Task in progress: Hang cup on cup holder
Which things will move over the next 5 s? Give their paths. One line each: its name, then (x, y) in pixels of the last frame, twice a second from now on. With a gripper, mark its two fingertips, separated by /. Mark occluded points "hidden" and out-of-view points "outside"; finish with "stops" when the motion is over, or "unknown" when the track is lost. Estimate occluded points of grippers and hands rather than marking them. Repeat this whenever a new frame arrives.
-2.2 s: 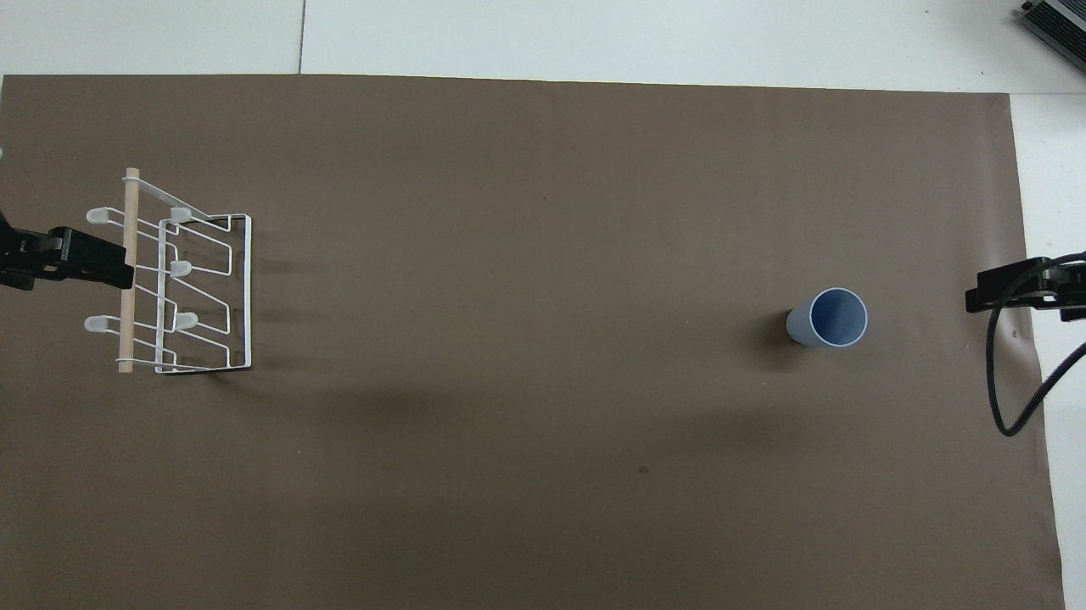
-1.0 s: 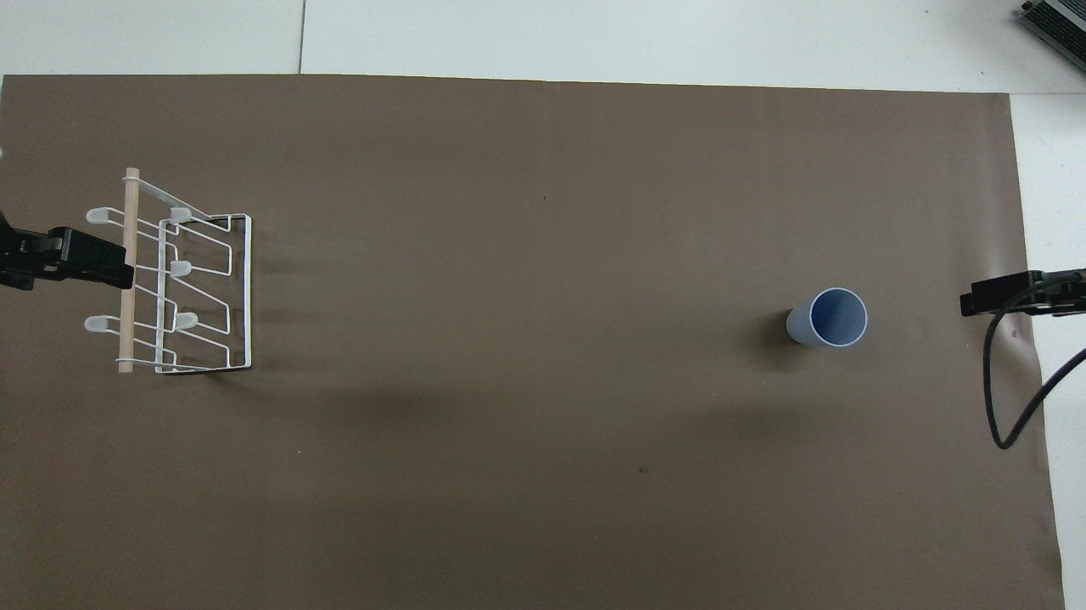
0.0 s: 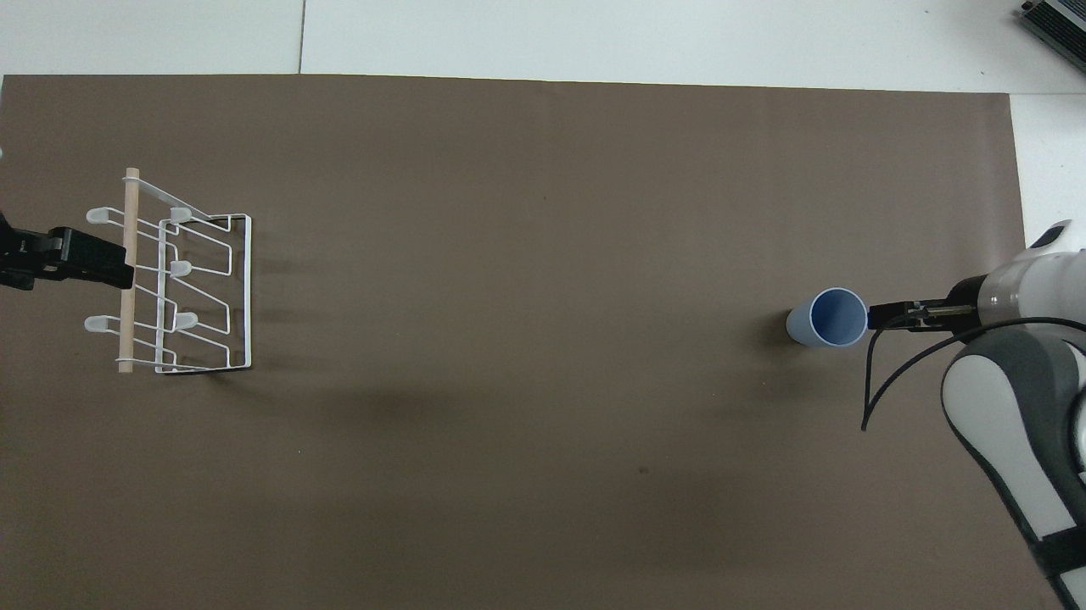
blue plastic cup: (828, 319) (828, 319) (828, 319) (828, 319) (827, 319) (814, 315) (805, 315) (754, 308) (672, 291) (597, 278) (522, 278)
robot's left gripper: (121, 276)/(25, 277) (121, 276)/(25, 277) (120, 274)/(23, 275) (117, 268)/(20, 269) (119, 268)/(22, 269) (121, 271)/(24, 272) (126, 285)/(31, 286) (154, 280)/(66, 306) (195, 233)/(140, 306) (252, 230)/(229, 319) (349, 255)/(329, 341)
robot's right gripper: (938, 321)/(870, 321) (910, 314)/(846, 314) (898, 317)/(836, 317) (889, 318)/(835, 316) (858, 317)/(819, 315) (829, 316)/(826, 316) (829, 316)/(826, 316) (781, 313)/(778, 312) (688, 299)/(686, 299) (620, 275)/(619, 274) (540, 288)/(538, 287)

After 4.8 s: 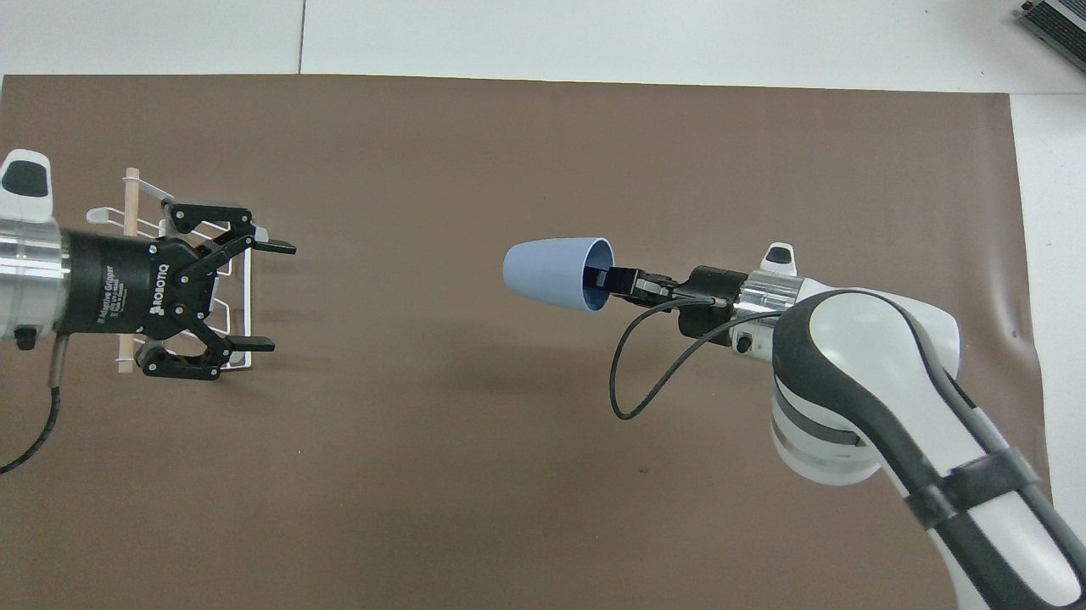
blue plastic cup: (560, 273) (480, 283) (448, 283) (444, 278) (438, 278) (438, 279) (438, 283) (428, 279) (371, 265) (296, 241) (195, 190)
robot's left gripper: (292, 249)/(271, 338) (386, 266)/(369, 350) (397, 248)/(388, 336) (418, 232)/(413, 321) (425, 231)/(420, 315) (425, 235)/(422, 304) (426, 239)/(423, 308) (415, 236)/(412, 304) (358, 221)/(352, 287) (290, 200)/(264, 255) (192, 147)/(139, 184)
robot's right gripper: (579, 277)/(578, 276) (503, 289)/(501, 288) (472, 289)/(471, 288) (466, 284)/(464, 282) (462, 284)/(461, 283) (463, 286)/(462, 285) (482, 281)/(469, 270) (502, 285)/(474, 269) (575, 246)/(526, 265) (644, 217)/(598, 263) (725, 243)/(683, 292)

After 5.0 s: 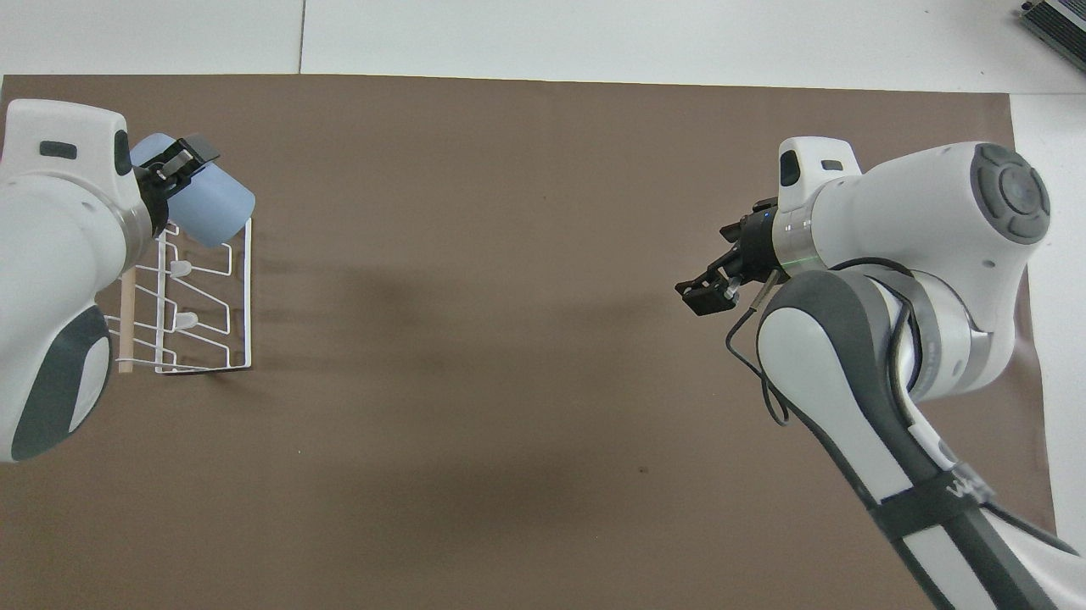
blue plastic cup: (197, 191) (156, 153) (163, 170) (168, 179) (171, 191) (195, 216) (212, 229) stops
robot's left gripper: (194, 150)/(142, 188) (148, 108)/(85, 134) (159, 133)/(99, 157) (171, 149)/(112, 172) (171, 160)/(115, 183) (176, 159)/(107, 191) (192, 159)/(123, 191) (228, 140)/(165, 185) (211, 137)/(157, 198) (175, 215)/(94, 249) (138, 285)/(41, 281)
robot's right gripper: (723, 239)/(683, 290) (782, 295)/(717, 313) (855, 283)/(781, 285) (946, 269)/(859, 266) (970, 263)/(878, 258) (966, 267)/(882, 251) (966, 254)/(883, 243) (979, 251)/(894, 244) stops

